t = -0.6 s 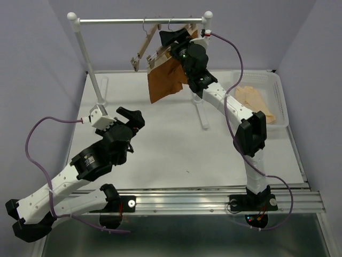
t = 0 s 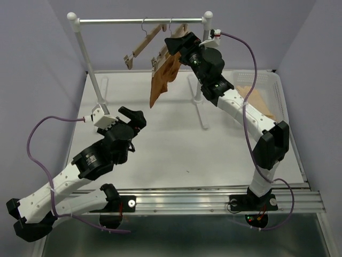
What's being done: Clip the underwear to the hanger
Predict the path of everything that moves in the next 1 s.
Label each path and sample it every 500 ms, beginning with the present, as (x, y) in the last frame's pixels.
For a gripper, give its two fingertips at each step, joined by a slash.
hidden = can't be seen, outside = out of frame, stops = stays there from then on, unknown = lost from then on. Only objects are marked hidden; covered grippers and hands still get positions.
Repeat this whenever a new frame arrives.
orange-brown underwear: (166, 70) (174, 66) (169, 66)
robot's left gripper: (125, 123)/(140, 112) (126, 128)/(140, 116) (127, 130)/(141, 119)
robot's right gripper: (167, 38)/(179, 46) (186, 84)/(202, 87) (210, 127)/(227, 130)

